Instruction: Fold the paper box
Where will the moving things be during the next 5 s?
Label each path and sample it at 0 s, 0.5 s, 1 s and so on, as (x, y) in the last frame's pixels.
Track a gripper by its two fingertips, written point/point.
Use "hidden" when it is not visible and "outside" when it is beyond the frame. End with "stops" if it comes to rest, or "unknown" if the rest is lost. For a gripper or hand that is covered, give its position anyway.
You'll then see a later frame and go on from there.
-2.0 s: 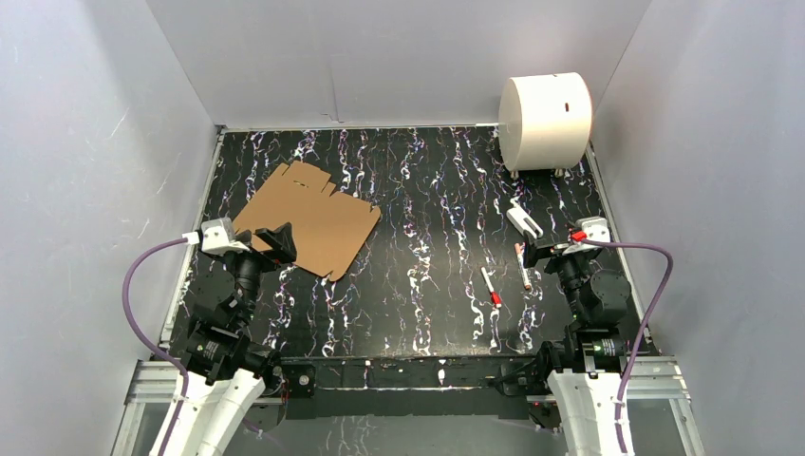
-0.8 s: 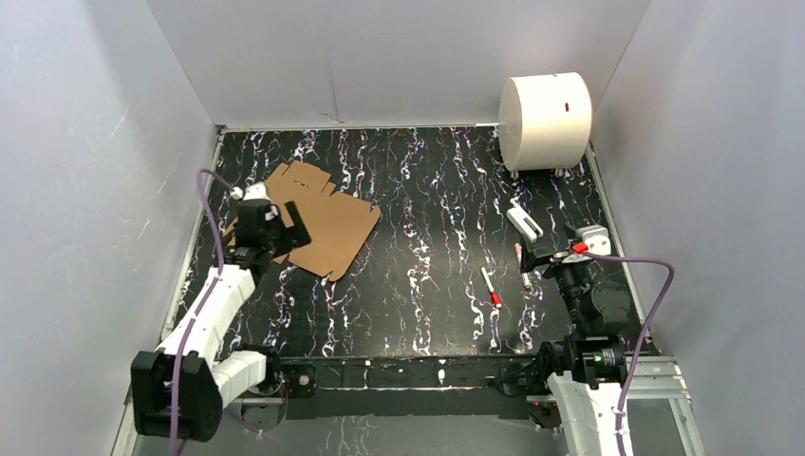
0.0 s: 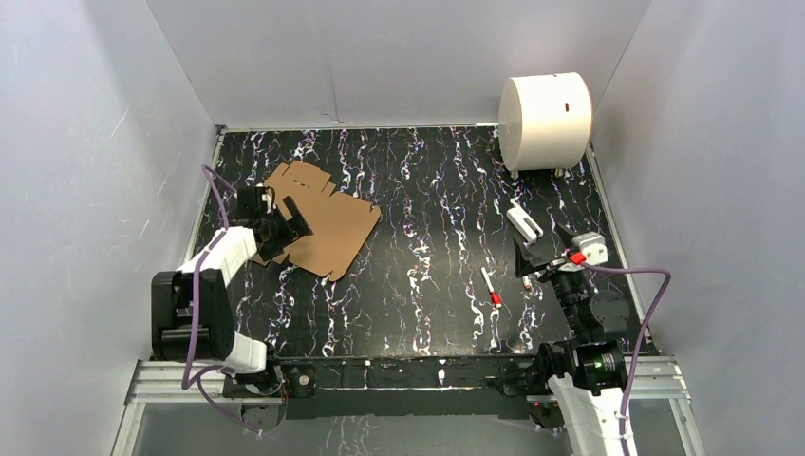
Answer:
brown cardboard box blank: (307, 222) (307, 222) (307, 222) (313, 225) (348, 241) (378, 265) (390, 276) stops
robot's left gripper: (284, 250)/(310, 233) (261, 203)/(286, 186) (264, 203)/(289, 189) (274, 203)/(300, 192) (325, 202)/(352, 201) (376, 218)/(403, 221) (373, 220)/(402, 223) (316, 218)/(347, 212) (303, 235)/(329, 222) (316, 231)/(340, 217) (324, 219)/(344, 206)
robot's right gripper: (515, 235)/(556, 224) (516, 235)/(557, 223) (514, 236)/(555, 224) (514, 237)/(556, 224) (514, 237)/(555, 224) (512, 238)/(552, 224) (506, 238)/(544, 225) (495, 227)/(529, 220) (468, 233)/(496, 235) (447, 241)/(466, 249) (442, 230)/(461, 235)

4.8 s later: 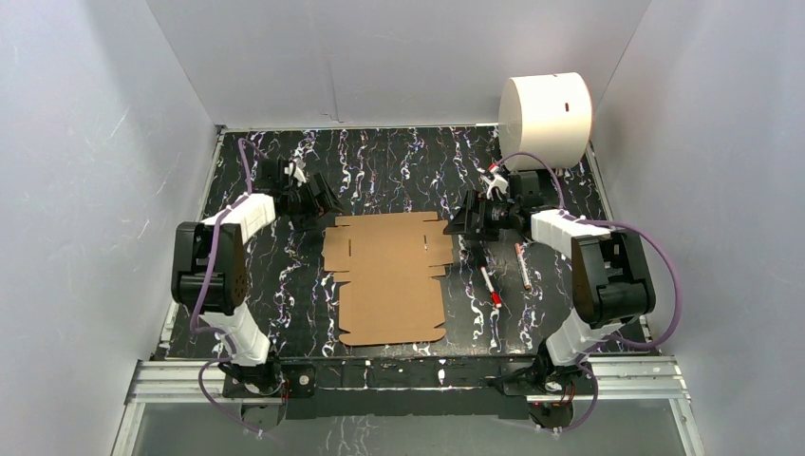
robot's left gripper: (322, 225)/(344, 211) (324, 221)/(345, 210) (332, 216)/(349, 207) (339, 218)/(350, 211) (346, 222)/(350, 221) stops
robot's right gripper: (444, 231)/(464, 236) (442, 232)/(456, 236) (442, 232)/(450, 235) (443, 235)/(446, 236) (442, 234)/(446, 236) (444, 232)/(451, 235) (445, 217)/(462, 221) (449, 218)/(461, 224) (432, 219)/(439, 223) (430, 217)/(433, 219) (423, 219)/(427, 220)

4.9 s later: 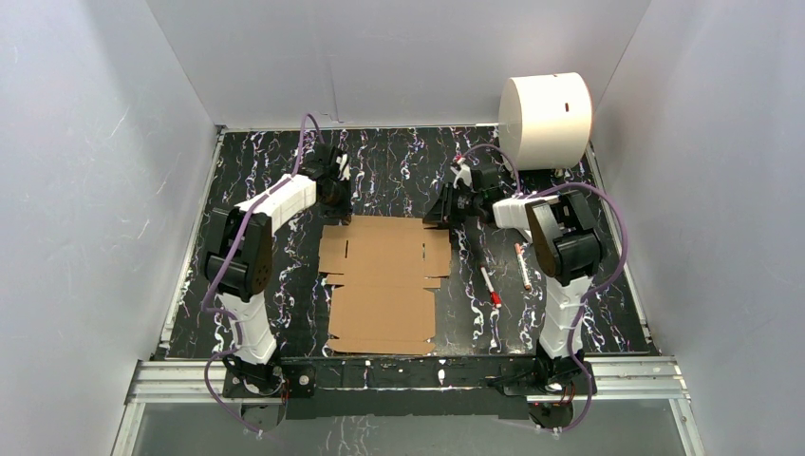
robot's left gripper: (350, 219)/(350, 219) (351, 218)/(351, 218) (352, 217)/(352, 217) (349, 220)/(355, 219) (323, 209)/(339, 205) (317, 247)/(337, 238) (316, 254)/(338, 245) (322, 261)/(343, 251) (328, 259)/(346, 249) (332, 258)/(348, 250) (336, 258)/(349, 250)
robot's right gripper: (423, 219)/(428, 220) (425, 220)/(428, 220) (424, 209)/(427, 209) (426, 212)/(430, 211) (465, 206)/(469, 206) (501, 257)/(505, 257) (506, 266)/(510, 266) (472, 247)/(475, 248) (442, 223)/(445, 223) (443, 228)/(467, 233) (442, 242)/(463, 248)

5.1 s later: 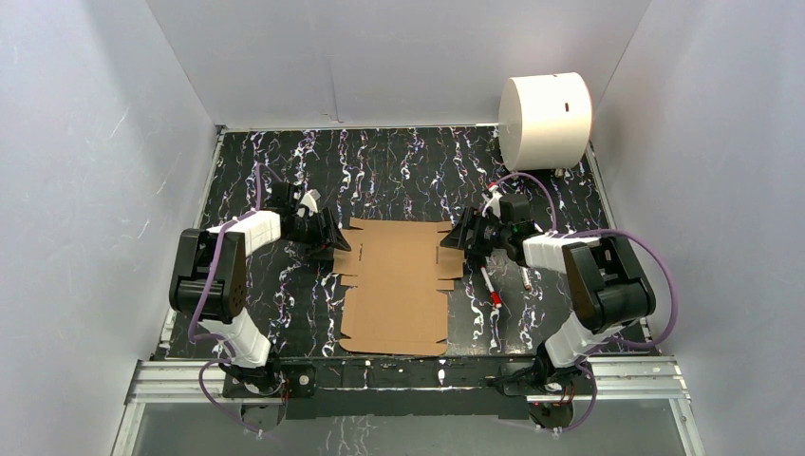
robot's left gripper: (336, 258)/(350, 250) (343, 259)/(354, 254) (348, 257)/(355, 255) (357, 250)/(363, 250) (366, 247)/(372, 247) (361, 245)/(369, 246) (349, 246)/(358, 248) (352, 247)/(353, 248) (357, 244)/(357, 244) (342, 242)/(351, 244) (323, 263)/(345, 259)
robot's right gripper: (441, 243)/(459, 248) (443, 250)/(449, 252) (445, 244)/(447, 244) (447, 243)/(449, 243) (442, 243)/(446, 243) (439, 240)/(450, 239) (441, 244)/(457, 244) (442, 245)/(453, 244) (440, 242)/(451, 242) (436, 239)/(460, 239) (448, 257)/(473, 259)

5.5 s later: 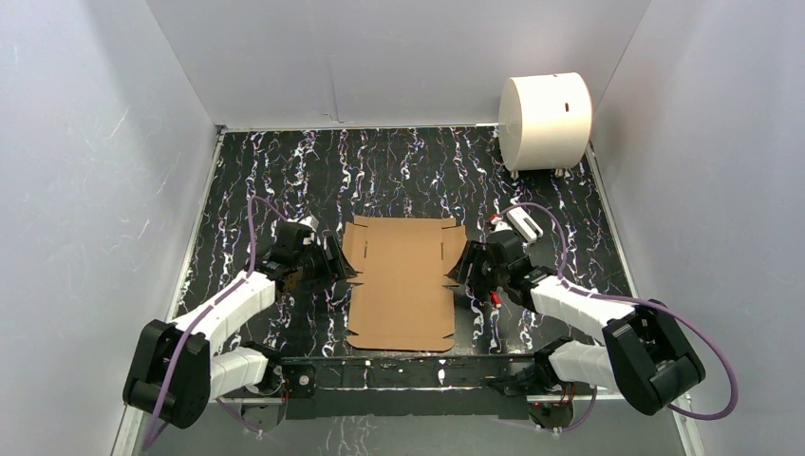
brown cardboard box blank: (401, 282) (398, 281) (395, 279) (393, 275) (396, 270) (395, 270) (393, 279) (392, 282) (391, 281) (391, 271) (390, 266)
robot's right gripper: (450, 273)/(469, 278) (449, 261)/(461, 266) (443, 263)/(445, 264) (440, 254)/(441, 254) (442, 247)/(443, 247) (442, 246)/(443, 248) (439, 257)/(443, 263) (432, 264)/(437, 271) (427, 264)/(429, 266) (427, 253)/(427, 254) (428, 247)/(428, 247)

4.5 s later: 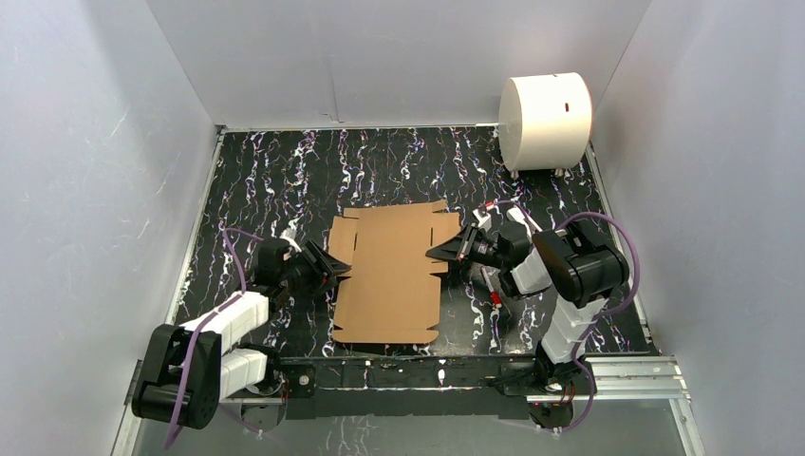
robot's left gripper: (338, 281)/(349, 268) (338, 272)/(346, 261) (341, 266)/(344, 262) (349, 259)/(350, 258) (361, 265)/(365, 264) (322, 247)/(336, 240) (323, 241)/(336, 231) (337, 234)/(342, 230) (340, 235)/(340, 235) (337, 235)/(337, 235) (334, 232)/(334, 232)

